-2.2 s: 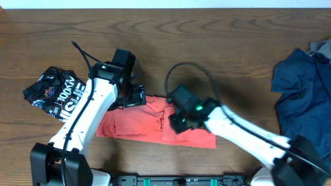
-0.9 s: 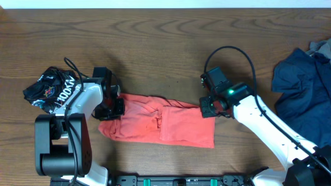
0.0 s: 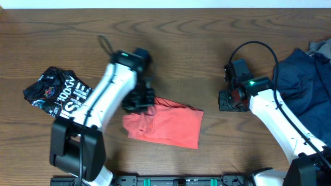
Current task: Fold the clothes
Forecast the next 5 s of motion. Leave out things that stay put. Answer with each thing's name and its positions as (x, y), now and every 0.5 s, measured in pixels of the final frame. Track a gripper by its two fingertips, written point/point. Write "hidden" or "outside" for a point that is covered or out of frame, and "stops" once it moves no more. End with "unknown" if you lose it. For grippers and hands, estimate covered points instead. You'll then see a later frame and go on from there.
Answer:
red t-shirt: (165, 123) (183, 129) (185, 129) (185, 129) (187, 131) (188, 127) (188, 126) stops
robot's left gripper: (145, 115)/(146, 115) (175, 122)/(176, 122) (174, 120)/(175, 120) (174, 112)/(175, 112) (190, 120)/(196, 121) (170, 100)/(179, 100) (163, 99)/(173, 98) (158, 119)/(168, 119) (157, 127)/(168, 126) (158, 95)/(180, 97) (179, 108)/(195, 109)
robot's right gripper: (221, 104)/(233, 105) (221, 105)/(233, 106) (214, 119)/(224, 119) (208, 126)/(217, 126) (210, 127)/(218, 127) (214, 98)/(224, 97) (195, 136)/(203, 135) (200, 139)/(207, 141) (207, 105)/(216, 105) (210, 105)/(220, 105) (211, 107)/(221, 106)

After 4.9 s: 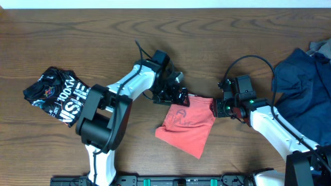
red t-shirt: (188, 123) (190, 127) (132, 88) (67, 86) (51, 95) (48, 95) stops
robot's left gripper: (172, 104)/(190, 106) (191, 115)/(192, 115) (125, 77)/(127, 77) (44, 81)/(51, 75) (32, 91)/(47, 70) (92, 71)/(113, 61) (106, 104)/(133, 102) (88, 123)/(119, 124) (82, 137)/(114, 141) stops
robot's right gripper: (211, 107)/(221, 106) (211, 107)/(222, 107) (216, 109)/(227, 109) (217, 110)/(228, 110) (217, 112)/(229, 112) (206, 106)/(227, 105) (225, 90)/(250, 92) (251, 113)/(283, 115) (253, 133)/(284, 136) (253, 132)/(284, 136) (248, 103)/(278, 104)

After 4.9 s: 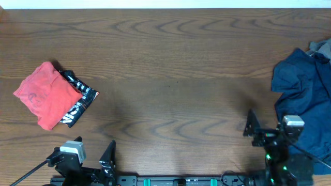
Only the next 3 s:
robot's left gripper: (82, 137)/(114, 141) (82, 137)/(114, 141) (82, 137)/(114, 141) (82, 138)/(114, 141) (82, 127)/(111, 123) (88, 107)/(114, 104) (87, 107)/(114, 104)
robot's right gripper: (250, 108)/(281, 109) (240, 103)/(268, 103) stops

